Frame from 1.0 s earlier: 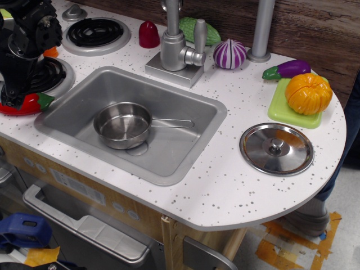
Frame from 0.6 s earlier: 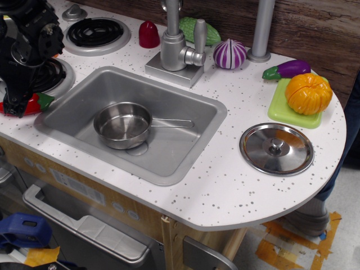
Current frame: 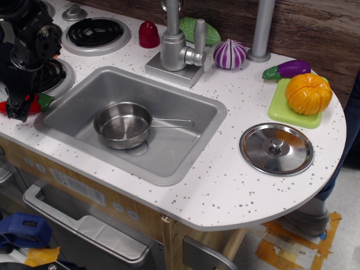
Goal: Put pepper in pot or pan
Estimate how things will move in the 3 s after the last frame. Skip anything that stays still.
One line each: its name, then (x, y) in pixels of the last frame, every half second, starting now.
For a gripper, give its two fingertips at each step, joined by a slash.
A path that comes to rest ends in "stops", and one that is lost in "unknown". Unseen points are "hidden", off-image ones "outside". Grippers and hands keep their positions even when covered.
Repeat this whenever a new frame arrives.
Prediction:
red chili pepper with green stem: (25, 105) (24, 105) (23, 106) (29, 106) (69, 80) (106, 84) (117, 113)
black robot gripper: (18, 120)/(29, 99) (12, 124)/(24, 102) (15, 123)/(23, 107) (25, 124)/(31, 110) (71, 104)/(76, 89) (107, 102)/(112, 88) (112, 109)/(119, 94)

